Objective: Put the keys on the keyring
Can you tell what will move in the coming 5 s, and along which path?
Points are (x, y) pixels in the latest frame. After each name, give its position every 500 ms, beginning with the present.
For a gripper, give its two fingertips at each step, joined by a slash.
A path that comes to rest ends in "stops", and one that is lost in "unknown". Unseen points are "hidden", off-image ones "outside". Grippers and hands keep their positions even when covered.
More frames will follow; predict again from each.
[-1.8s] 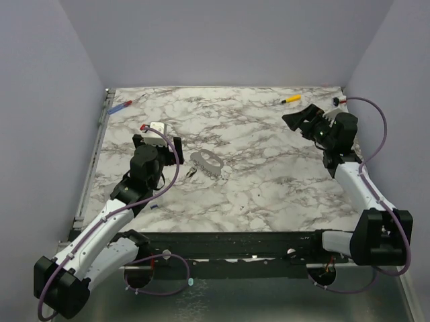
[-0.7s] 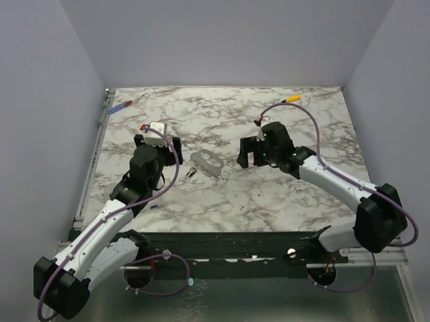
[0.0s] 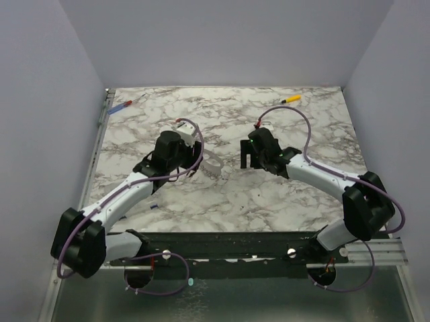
robot's left gripper: (191, 152)/(203, 157) (208, 164)/(214, 167) (209, 172)/(214, 174) (208, 169)/(215, 172) (217, 171)/(224, 176) (218, 169)/(224, 171) (217, 170)/(223, 172) (216, 171)/(221, 172) (218, 173)/(219, 174) (220, 169)/(220, 169) (226, 159)/(226, 159)
robot's right gripper: (243, 161)/(263, 160) (253, 167)/(274, 167) (250, 166)/(270, 166) (249, 166)/(269, 166) (249, 167)/(269, 167) (251, 167)/(272, 167) (252, 167)/(273, 167) (252, 168)/(273, 168) (252, 168)/(273, 168) (254, 167)/(274, 166) (250, 163)/(267, 155)

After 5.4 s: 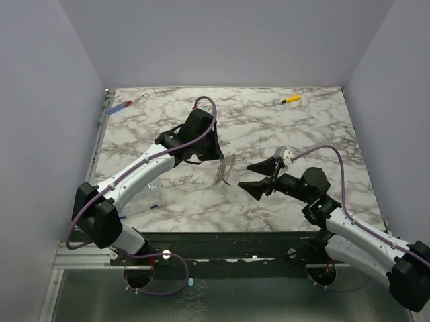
metal key holder plate with rings: (225, 169) (220, 176) (223, 180) (230, 180) (236, 180) (232, 179) (229, 179) (230, 180) (231, 180) (229, 180) (226, 179)
robot's left gripper: (223, 156)/(223, 156) (230, 166)/(230, 166) (230, 170)/(230, 170) (231, 170)/(231, 170) (231, 167)/(231, 167) stops
robot's right gripper: (239, 183)/(246, 167) (225, 206)/(227, 188) (227, 193)/(232, 177) (228, 192)/(232, 177) (228, 200)/(231, 186) (224, 195)/(230, 181) (225, 185)/(235, 167) (231, 180)/(237, 171) (229, 181)/(233, 173) (229, 178)/(233, 171) (230, 177)/(236, 169)

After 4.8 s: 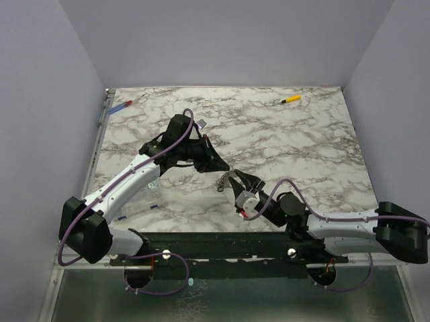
metal key holder plate with rings: (227, 179) (224, 179) (223, 179) (223, 177) (228, 176) (226, 179) (227, 178) (224, 177) (220, 176) stops
robot's left gripper: (229, 167)/(229, 167) (228, 166)/(228, 166) (228, 166)/(228, 166) (227, 165)/(227, 165) (227, 164)/(227, 164) (226, 166)/(226, 166) (226, 165)/(226, 165) (223, 164)/(223, 164) (220, 160)/(220, 160) (220, 163)/(220, 163) (219, 164)/(219, 164)
robot's right gripper: (228, 178)/(233, 171) (230, 178)/(236, 170) (228, 175)/(233, 169) (228, 171)/(232, 166) (229, 169)/(234, 164) (229, 169)/(236, 163) (238, 163)/(251, 156) (236, 156)/(248, 159) (234, 168)/(242, 174) (232, 161)/(238, 169) (226, 164)/(231, 169)

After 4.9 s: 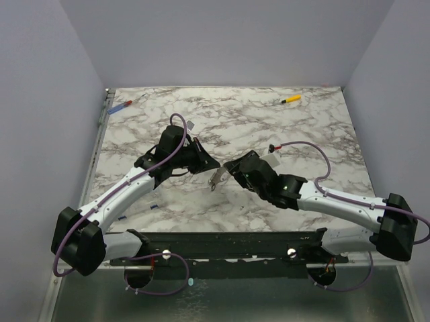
robot's right gripper: (226, 163)/(232, 169) (226, 164)/(229, 167) (227, 163)/(228, 164) (228, 161)/(231, 164) (227, 158)/(236, 162) (234, 168)/(242, 166) (235, 174)/(241, 172) (231, 173)/(236, 171) (231, 170)/(235, 168) (232, 168)/(234, 168) (234, 165)/(234, 165)

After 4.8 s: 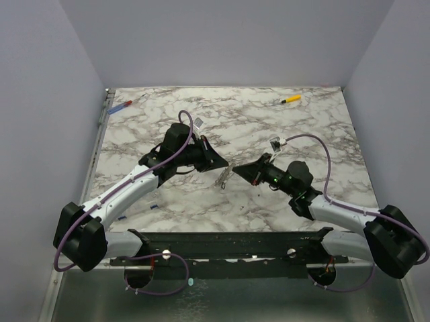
metal key holder plate with rings: (225, 175) (227, 177) (229, 179) (230, 188) (234, 200) (235, 203) (234, 201) (234, 197) (236, 204) (235, 204) (234, 197)
robot's left gripper: (228, 163)/(228, 163) (217, 165)/(228, 161) (209, 152)/(217, 161) (228, 167)/(230, 178) (236, 175)/(236, 182) (236, 179)/(236, 185) (236, 182)/(236, 189) (237, 185)/(237, 191) (239, 191)/(239, 191) (239, 189)/(239, 189) (232, 183)/(232, 183)
robot's right gripper: (234, 168)/(234, 168) (233, 157)/(233, 157) (233, 168)/(233, 168) (235, 181)/(235, 181) (236, 188)/(236, 188) (237, 191)/(237, 191) (238, 193)/(238, 193) (238, 191)/(238, 191) (239, 194)/(239, 190) (251, 180)/(256, 158) (245, 182)/(245, 171)

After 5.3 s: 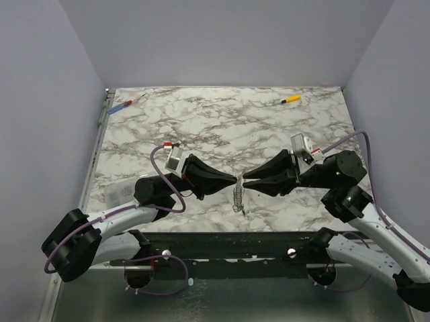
metal key holder plate with rings: (239, 193) (236, 196) (228, 194) (228, 189) (235, 188) (249, 182) (248, 195) (244, 199) (239, 198) stops
robot's left gripper: (236, 178)/(236, 178) (236, 176)/(236, 176) (236, 176)/(236, 176) (228, 171)/(227, 186) (221, 157)/(225, 174) (225, 168)/(228, 180) (237, 174)/(238, 182) (241, 179)/(241, 183) (240, 176)/(240, 185) (236, 176)/(236, 184) (240, 180)/(239, 186)
robot's right gripper: (244, 183)/(243, 176) (238, 182)/(238, 172) (237, 176)/(237, 176) (236, 173)/(236, 173) (237, 171)/(237, 171) (251, 175)/(251, 175) (247, 182)/(247, 182) (244, 186)/(244, 186) stops

